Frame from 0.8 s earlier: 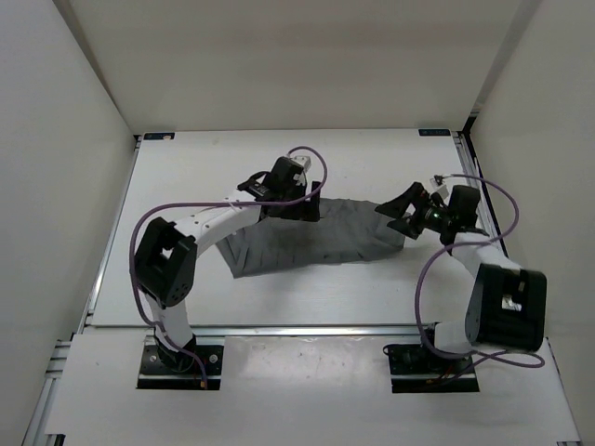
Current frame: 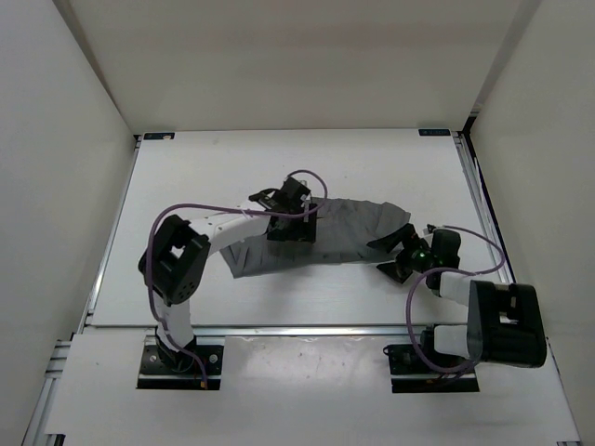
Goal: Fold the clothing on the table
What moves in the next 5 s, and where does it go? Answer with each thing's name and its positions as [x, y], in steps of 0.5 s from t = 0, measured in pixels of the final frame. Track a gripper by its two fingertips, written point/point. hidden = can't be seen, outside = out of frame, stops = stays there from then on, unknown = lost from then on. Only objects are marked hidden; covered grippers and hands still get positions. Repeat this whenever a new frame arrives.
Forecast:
gray skirt: [312, 234] [310, 231] [314, 230] [314, 231] [301, 234] [292, 238] stops
robot's left gripper: [285, 238]/[312, 239] [256, 244]/[283, 241] [245, 252]/[273, 248] [238, 260]/[264, 253] [233, 257]/[258, 248] [251, 253]/[275, 245] [257, 259]/[279, 250] [213, 271]/[232, 254] [227, 254]/[249, 241] [278, 246]/[291, 238] [269, 272]/[280, 262]
robot's right gripper: [370, 244]/[379, 265] [364, 224]/[373, 236] [378, 217]/[378, 217] [353, 219]/[353, 219] [325, 209]/[325, 209] [296, 212]/[296, 212] [271, 244]/[276, 230] [279, 289]/[278, 260] [300, 221]/[309, 200] [311, 241]/[311, 241] [313, 263]/[313, 263]

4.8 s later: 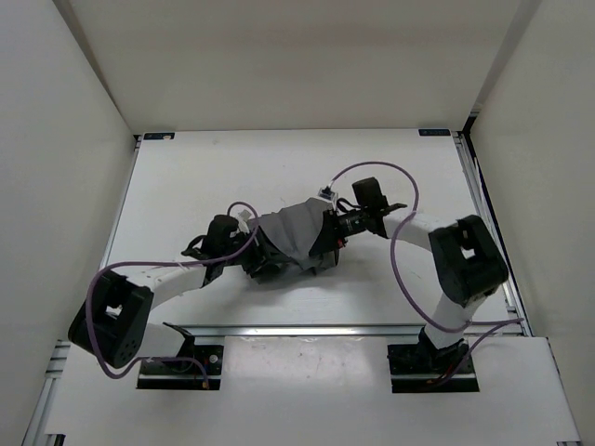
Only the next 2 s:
robot's left gripper: [278, 267]/[288, 258] [264, 267]/[276, 257] [255, 247]/[266, 237] [260, 264]/[272, 255] [231, 241]/[242, 232]
robot's right gripper: [309, 253]/[309, 253] [313, 262]/[313, 262] [305, 234]/[305, 234] [304, 253]/[304, 253] [294, 209]/[294, 209]

